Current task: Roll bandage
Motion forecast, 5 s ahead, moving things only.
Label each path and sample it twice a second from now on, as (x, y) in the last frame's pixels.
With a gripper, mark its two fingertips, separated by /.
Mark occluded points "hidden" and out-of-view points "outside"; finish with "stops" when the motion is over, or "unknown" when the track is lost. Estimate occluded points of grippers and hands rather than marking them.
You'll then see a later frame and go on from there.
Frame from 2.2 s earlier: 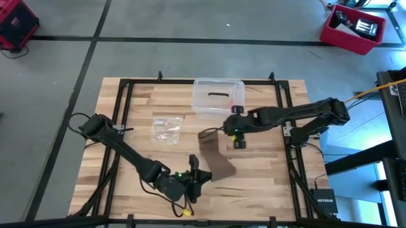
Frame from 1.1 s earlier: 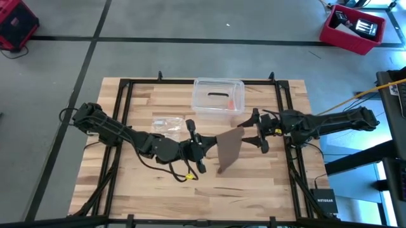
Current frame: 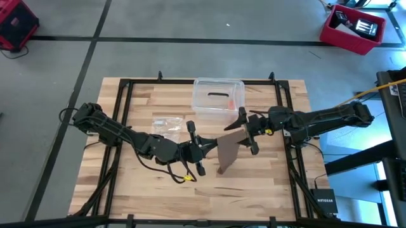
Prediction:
brown fabric bandage: (229, 148) (230, 151) (229, 151) (230, 142) (231, 140) (230, 141) (230, 142) (231, 142) (235, 140) (241, 146) (244, 146)
robot's left gripper: (220, 141)/(220, 141) (219, 167)/(219, 167) (218, 180)/(218, 181) (217, 147)/(217, 147) (218, 141)/(219, 142) (219, 140)/(219, 140) (218, 139)/(219, 140) (215, 132)/(215, 132) (215, 117)/(215, 117) (222, 124)/(222, 124) (224, 138)/(224, 138)
robot's right gripper: (227, 140)/(224, 130) (226, 126)/(226, 126) (225, 120)/(225, 120) (225, 127)/(225, 122) (232, 132)/(230, 117) (237, 144)/(234, 132) (228, 149)/(225, 138) (229, 152)/(229, 152) (240, 168)/(240, 168) (239, 171)/(239, 171) (247, 155)/(247, 155)

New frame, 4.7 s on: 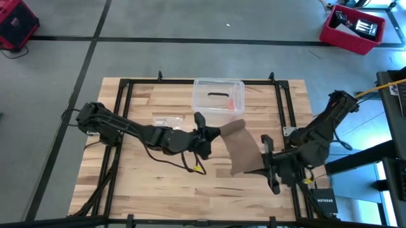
brown fabric bandage: (242, 147) (245, 145) (241, 131) (233, 132) (228, 140) (227, 144) (226, 150) stops
robot's left gripper: (222, 128)/(222, 128) (225, 143)/(225, 143) (225, 153)/(225, 153) (226, 159)/(226, 159) (225, 161)/(225, 161) (224, 166)/(224, 166) (223, 166)/(223, 166) (223, 167)/(223, 167) (222, 168)/(222, 168) (223, 168)/(223, 168) (226, 177)/(226, 178)
robot's right gripper: (244, 172)/(244, 172) (248, 137)/(248, 137) (240, 105)/(240, 105) (220, 102)/(220, 102) (214, 123)/(215, 114) (213, 128)/(215, 115) (215, 144)/(215, 130) (215, 142)/(214, 128) (220, 148)/(217, 134) (221, 139)/(220, 124) (213, 136)/(216, 123)

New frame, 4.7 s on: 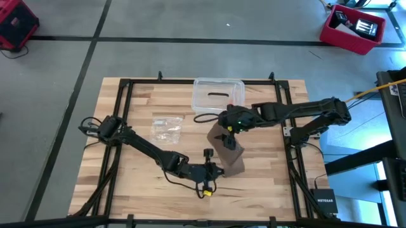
brown fabric bandage: (226, 149) (226, 148) (225, 149) (223, 155) (225, 164) (229, 154) (228, 150) (225, 149) (223, 147) stops
robot's left gripper: (225, 172)/(225, 172) (225, 178)/(225, 178) (227, 172)/(227, 172) (223, 174)/(223, 174) (223, 171)/(223, 171) (223, 157)/(223, 157) (217, 146)/(217, 146) (215, 141)/(215, 141) stops
robot's right gripper: (215, 137)/(217, 123) (215, 138)/(217, 125) (214, 133)/(214, 119) (225, 148)/(223, 135) (236, 151)/(234, 137) (246, 150)/(245, 135) (237, 149)/(236, 134) (228, 155)/(225, 140) (227, 153)/(225, 138) (220, 154)/(218, 139) (218, 152)/(217, 142)

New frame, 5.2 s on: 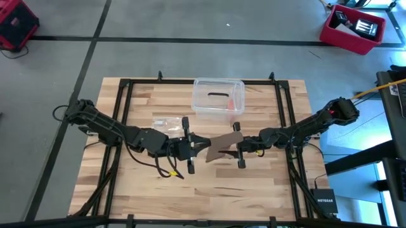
brown fabric bandage: (223, 146) (223, 145) (223, 145) (222, 147) (221, 148) (217, 150) (216, 154) (216, 152) (216, 145) (225, 148) (224, 138)
robot's left gripper: (214, 141)/(214, 142) (214, 140)/(214, 140) (211, 130)/(212, 130) (213, 131)/(213, 131) (207, 132)/(207, 132) (203, 140)/(203, 140) (197, 147)/(197, 147) (195, 148)/(195, 148) (197, 129)/(197, 129) (205, 130)/(205, 130) (209, 144)/(209, 144)
robot's right gripper: (218, 151)/(217, 143) (218, 150)/(218, 149) (223, 164)/(223, 164) (222, 167)/(222, 167) (222, 165)/(222, 165) (221, 167)/(221, 167) (221, 164)/(221, 164) (221, 151)/(221, 151) (223, 164)/(223, 164) (227, 163)/(227, 163) (220, 130)/(220, 130)

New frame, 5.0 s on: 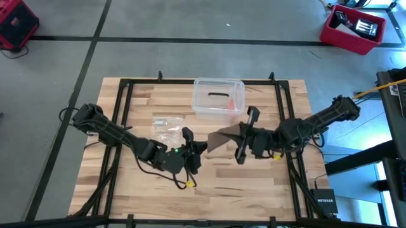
brown fabric bandage: (224, 138) (216, 132) (216, 140) (217, 146) (217, 147) (218, 148) (219, 149) (218, 149) (216, 156) (217, 155) (218, 159)
robot's left gripper: (209, 144)/(209, 144) (210, 152)/(210, 152) (213, 160)/(213, 160) (215, 163)/(215, 163) (215, 165)/(215, 165) (215, 164)/(215, 164) (215, 164)/(215, 164) (215, 164)/(215, 164) (213, 170)/(213, 170) stops
robot's right gripper: (220, 130)/(220, 130) (210, 114)/(211, 112) (202, 129)/(203, 119) (205, 141)/(204, 128) (206, 141)/(206, 129) (207, 143)/(206, 130) (207, 140)/(207, 127) (207, 139)/(208, 127) (214, 147)/(214, 136) (215, 145)/(215, 133) (237, 150)/(234, 138)

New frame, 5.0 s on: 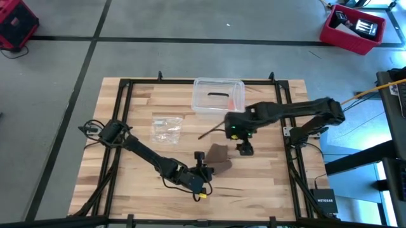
brown fabric bandage: (218, 159) (221, 144) (224, 136) (226, 134) (227, 134) (228, 133) (232, 134) (236, 140) (240, 146) (234, 149) (230, 153)
robot's left gripper: (215, 169)/(215, 169) (214, 151)/(214, 151) (213, 134)/(213, 135) (214, 135)/(214, 136) (215, 134)/(215, 135) (214, 125)/(214, 125) (214, 114)/(214, 114) (217, 120)/(217, 120) (225, 142)/(225, 142) (223, 168)/(223, 168) (218, 175)/(218, 175)
robot's right gripper: (237, 150)/(234, 138) (242, 143)/(241, 129) (235, 146)/(234, 132) (231, 144)/(231, 130) (227, 148)/(226, 142) (229, 153)/(229, 153) (235, 167)/(235, 167) (241, 168)/(241, 168) (239, 158)/(239, 157) (226, 127)/(227, 127) (221, 136)/(221, 136)

